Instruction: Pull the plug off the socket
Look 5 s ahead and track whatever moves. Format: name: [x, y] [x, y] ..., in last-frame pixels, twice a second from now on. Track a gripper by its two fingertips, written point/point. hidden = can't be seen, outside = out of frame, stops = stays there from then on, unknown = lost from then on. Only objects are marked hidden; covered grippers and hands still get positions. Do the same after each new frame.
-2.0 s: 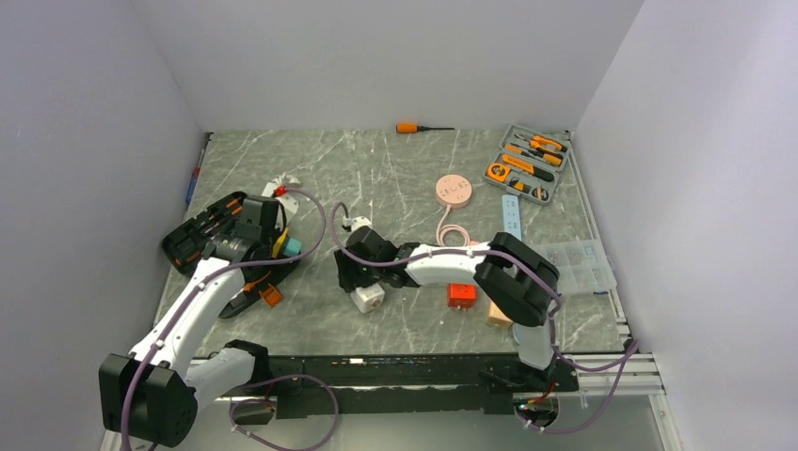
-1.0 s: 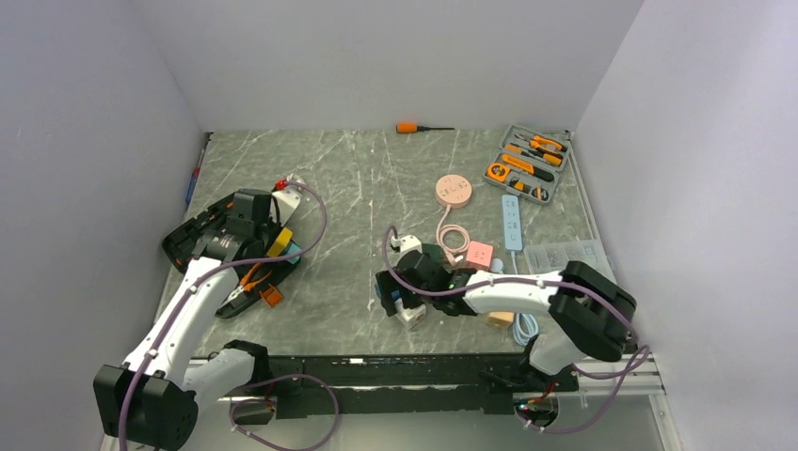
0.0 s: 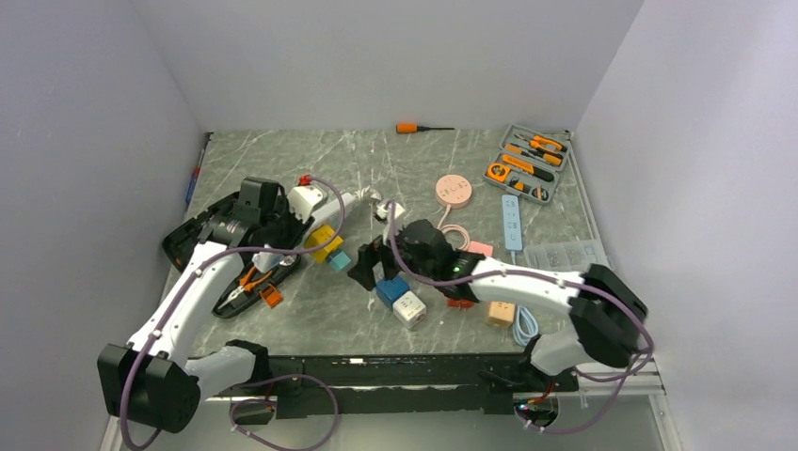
white cube adapter: [409, 309] [409, 309] [409, 309] [409, 309] [409, 310] [414, 315] [420, 318] [426, 319] [429, 320] [429, 320] [421, 323]
blue cube socket: [391, 290] [391, 290] [391, 290] [391, 290] [394, 291] [395, 297] [398, 303] [404, 305] stops
yellow cube socket: [324, 242] [321, 252] [327, 259] [333, 268] [354, 285] [355, 297] stops
small teal plug: [339, 260] [342, 269] [344, 274] [350, 281] [371, 296] [371, 311] [370, 320] stops
long white power strip: [311, 229] [308, 237] [308, 238] [308, 243] [304, 233] [309, 229] [326, 219] [339, 216] stops
robot's left gripper: [292, 232]/[301, 240] [293, 242]/[302, 250] [294, 245]/[303, 253] [298, 248]/[306, 257] [278, 231]/[286, 239] [286, 230]/[295, 238] [307, 223]/[315, 231] [323, 221]/[332, 229] [307, 192]/[332, 216] [277, 223]/[302, 253] [262, 230]/[289, 259]
robot's right gripper: [348, 272]/[373, 251] [317, 265]/[340, 245] [309, 261]/[326, 248] [316, 267]/[332, 256] [341, 285]/[358, 274] [340, 295]/[357, 284] [332, 311]/[357, 294] [347, 299]/[376, 279] [401, 309]/[428, 297] [414, 321]/[444, 308] [410, 331]/[436, 318]

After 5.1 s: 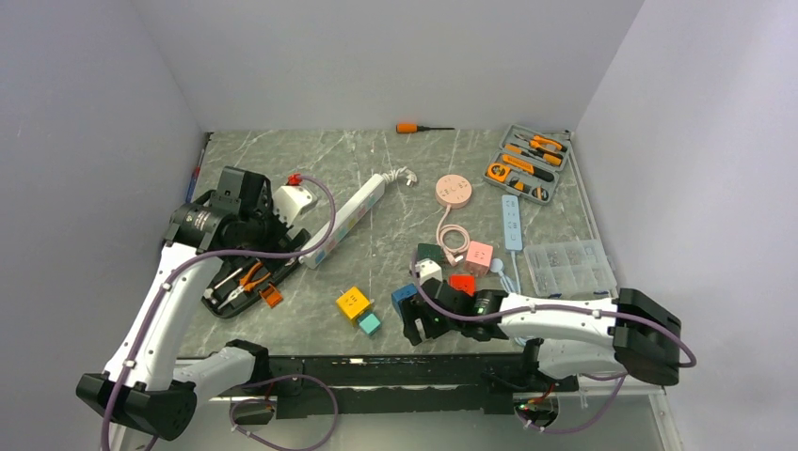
white cube adapter: [419, 324] [396, 324] [373, 324] stops
blue cube socket: [407, 300] [389, 298] [371, 297] [370, 297] [377, 298] [384, 299] [393, 310] [401, 323] [404, 329] stops
small teal plug: [369, 324] [358, 328] [347, 331] stops
robot's left gripper: [261, 231]/[288, 260] [259, 227]/[287, 256] [259, 233]/[288, 261] [255, 234]/[285, 261] [254, 236]/[284, 262] [254, 236]/[284, 262] [255, 236]/[285, 263] [256, 239]/[286, 266] [258, 242]/[286, 270] [262, 249]/[287, 279] [261, 240]/[286, 273]
robot's right gripper: [405, 332]/[430, 319] [362, 329]/[385, 311] [385, 307]/[406, 294] [380, 301]/[407, 284] [357, 291]/[383, 272] [369, 281]/[394, 266] [391, 287]/[416, 275] [409, 297]/[440, 285] [394, 317]/[421, 294] [388, 335]/[410, 307] [388, 347]/[408, 318]

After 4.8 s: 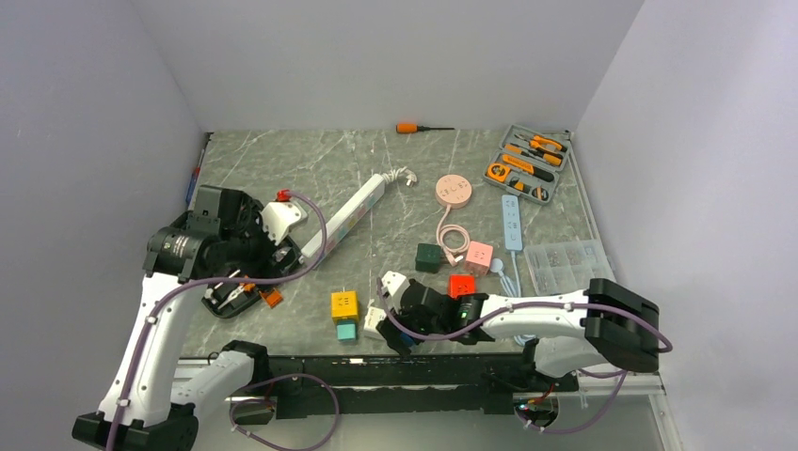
white cube adapter: [377, 323] [378, 319] [380, 314] [384, 311] [373, 284] [356, 265] [345, 274] [345, 272] [345, 271] [353, 270] [360, 271]
blue cube socket: [403, 333] hidden [401, 334] hidden hidden [375, 277] [367, 284] [367, 282] [367, 281] [375, 279] [382, 281]
robot's left gripper: [261, 244]/[286, 275] [265, 241]/[287, 277] [273, 244]/[292, 281] [281, 239]/[299, 277] [291, 244]/[304, 285] [329, 252]/[327, 296] [346, 260]/[337, 298] [353, 260]/[342, 295] [352, 261]/[345, 284] [362, 252]/[356, 274] [367, 254]/[360, 274]
robot's right gripper: [389, 344]/[409, 314] [385, 337]/[399, 317] [388, 356]/[413, 329] [391, 342]/[417, 319] [383, 322]/[402, 306] [369, 275]/[386, 262] [361, 295]/[374, 280] [359, 300]/[369, 286] [359, 292]/[370, 279] [369, 287]/[381, 273] [374, 291]/[386, 277]

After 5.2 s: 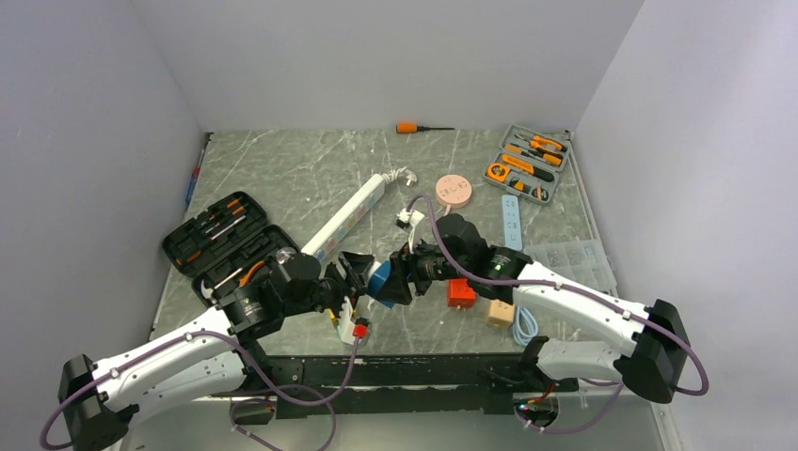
white cube adapter: [363, 273] [348, 263] [334, 265] hidden hidden hidden hidden hidden [401, 243] stops
blue cube socket: [384, 283] [413, 300] [426, 300] [430, 287] [433, 284] [433, 284] [433, 284] [433, 284] [433, 284] hidden [433, 284]
robot's left gripper: [370, 258]/[363, 278] [354, 253]/[346, 271] [336, 254]/[328, 274] [349, 237]/[343, 260] [365, 239]/[363, 263] [386, 245]/[387, 266] [398, 244]/[404, 262] [397, 237]/[409, 262] [366, 203]/[382, 229] [274, 224]/[299, 249] [254, 241]/[282, 267]
robot's right gripper: [378, 295]/[390, 280] [406, 310]/[420, 295] [424, 306]/[443, 295] [421, 290]/[442, 282] [413, 274]/[447, 267] [436, 278]/[471, 281] [456, 288]/[492, 292] [452, 282]/[488, 284] [437, 281]/[472, 277] [374, 304]/[405, 282] [323, 302]/[349, 275]

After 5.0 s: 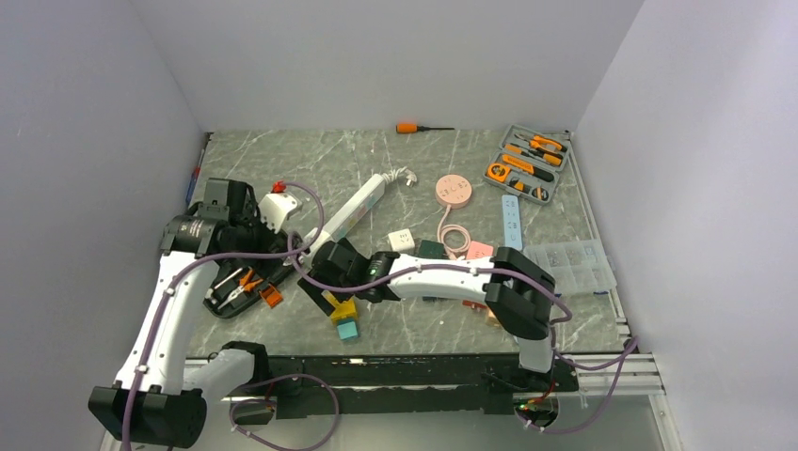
yellow cube socket: [342, 305] [360, 304] [379, 304] [379, 303] [379, 303] [378, 303] [378, 303] hidden [377, 309] [375, 303] [373, 301]
small teal plug: [347, 330] [355, 326] [360, 319] [360, 319] [360, 319] [360, 319] [359, 318] [353, 311] hidden [353, 300] [350, 300]
robot's right gripper: [321, 302]/[347, 274] [337, 294]/[363, 271] [361, 282]/[391, 263] [383, 288]/[413, 274] [386, 300]/[408, 291] [382, 316]/[397, 308] [380, 322]/[383, 319] [364, 325]/[364, 325] [341, 323]/[357, 306] [361, 303]/[385, 275] [365, 314]/[384, 284]

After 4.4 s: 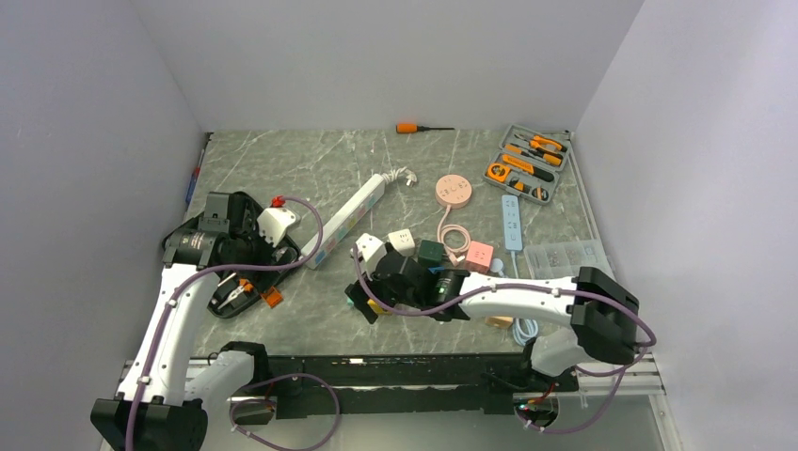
yellow cube socket: [375, 303] [373, 302] [371, 300] [368, 307] [368, 311] hidden hidden [367, 290] [355, 288] [348, 287] [350, 281]
small teal plug: [353, 300] [351, 300] [348, 300] [349, 297] [349, 298] [348, 300] [348, 292] [348, 279] [332, 277] [326, 279] hidden
robot's left gripper: [248, 255]/[276, 280] [248, 256]/[276, 282] [247, 255]/[276, 281] [247, 255]/[276, 281] [246, 255]/[275, 281] [247, 254]/[274, 282] [265, 249]/[284, 288] [286, 253]/[290, 296] [303, 262]/[299, 300] [328, 254]/[317, 290] [339, 263]/[334, 280]
robot's right gripper: [356, 304]/[381, 275] [366, 314]/[385, 284] [366, 321]/[383, 290] [369, 329]/[386, 295] [363, 331]/[380, 300] [358, 323]/[370, 303] [369, 317]/[382, 298] [360, 304]/[372, 287] [345, 300]/[355, 283] [339, 301]/[348, 285] [338, 298]/[346, 284]

